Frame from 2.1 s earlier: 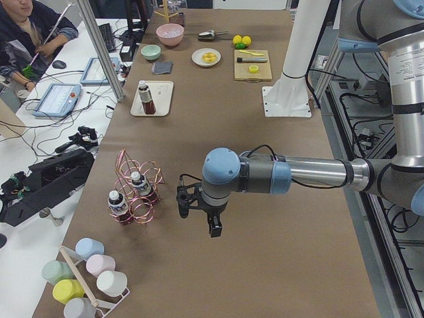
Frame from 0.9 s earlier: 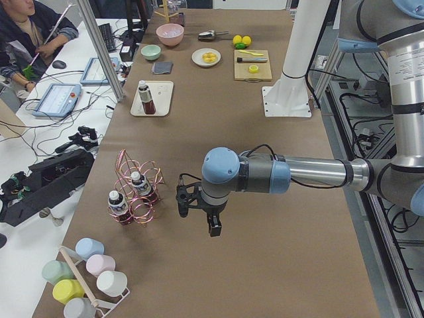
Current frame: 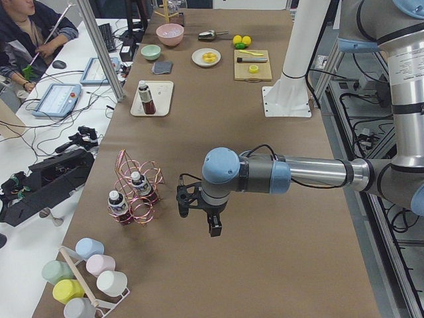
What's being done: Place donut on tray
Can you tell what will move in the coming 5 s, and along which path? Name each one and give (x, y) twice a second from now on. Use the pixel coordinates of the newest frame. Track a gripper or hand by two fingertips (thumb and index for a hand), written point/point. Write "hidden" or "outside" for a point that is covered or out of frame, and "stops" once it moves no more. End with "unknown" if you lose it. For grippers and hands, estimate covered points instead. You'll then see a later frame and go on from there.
white plate with yellow donut: (206, 57) (206, 57) (206, 57) (206, 57) (206, 57) (206, 57) (206, 57) (205, 57) (205, 56) (198, 55) (184, 54)
left gripper (far arm): outside outside outside outside outside outside (210, 46)/(211, 43) (210, 47)/(211, 44) (210, 48)/(210, 46) (204, 47)/(204, 45) (192, 46)/(193, 44)
human hand on the left: (35, 83)/(33, 89) (27, 51)/(30, 55) (14, 22)/(21, 22) (9, 13)/(18, 11) (19, 40)/(24, 41) (29, 68)/(30, 72) (34, 83)/(33, 89) stops

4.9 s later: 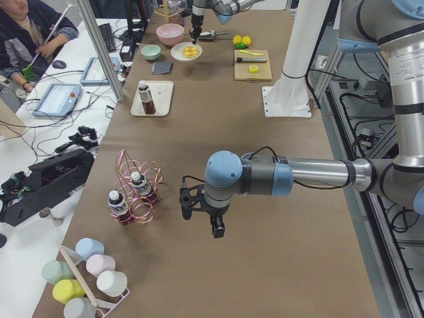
white plate with yellow donut: (186, 52) (173, 63) (161, 74) (149, 85) (151, 89) stops
left gripper (far arm): (194, 44)/(195, 42) (183, 56)/(184, 54) (172, 68)/(173, 66) (161, 78)/(163, 76) (159, 74)/(162, 72) (171, 56)/(175, 52) (187, 33)/(192, 28) outside outside outside outside

